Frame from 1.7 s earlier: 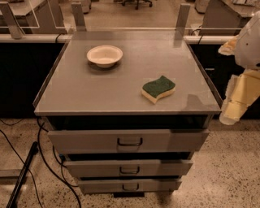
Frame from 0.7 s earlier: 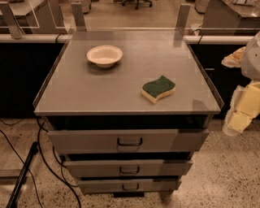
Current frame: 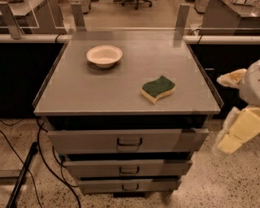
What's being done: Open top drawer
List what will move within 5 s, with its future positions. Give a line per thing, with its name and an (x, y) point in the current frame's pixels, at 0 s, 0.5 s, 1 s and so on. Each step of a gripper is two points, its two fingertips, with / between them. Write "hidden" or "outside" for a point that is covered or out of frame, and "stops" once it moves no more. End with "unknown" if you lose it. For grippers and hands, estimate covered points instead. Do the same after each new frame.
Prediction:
robot gripper: (218, 80)/(217, 152) (211, 88)/(210, 160) (206, 105)/(204, 179) (202, 121)/(199, 194) (200, 124)/(195, 193) (194, 125)/(190, 190) (190, 127)/(187, 190) (187, 128)/(183, 189) (182, 127)/(177, 184) (178, 123)/(174, 178) (176, 121)/(173, 174)

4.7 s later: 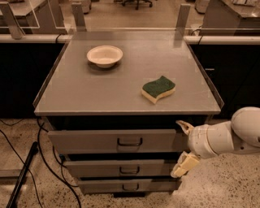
robot gripper: (177, 121)/(173, 176) (175, 121)/(173, 174) (173, 121)/(174, 172) (173, 122)/(175, 171) (174, 121)/(182, 171) (174, 125)/(187, 174) (173, 127)/(188, 175) (173, 127)/(187, 178) (171, 125)/(183, 180) (172, 123)/(182, 179) (172, 121)/(179, 175)

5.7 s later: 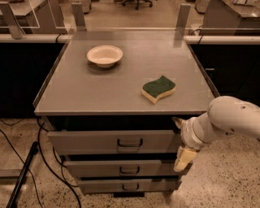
gray top drawer: (128, 139) (128, 139) (128, 139) (128, 139) (129, 140) (129, 141) (129, 143) (129, 145) (129, 147) (129, 150) (129, 154)
robot gripper: (172, 118)/(177, 170) (173, 119)/(177, 170) (173, 119)/(177, 170) (173, 120)/(177, 171) (174, 121)/(179, 173) (175, 123)/(182, 174) (178, 127)/(188, 176) (178, 130)/(192, 179) (178, 133)/(195, 182) (179, 139)/(200, 187) (181, 144)/(205, 192)

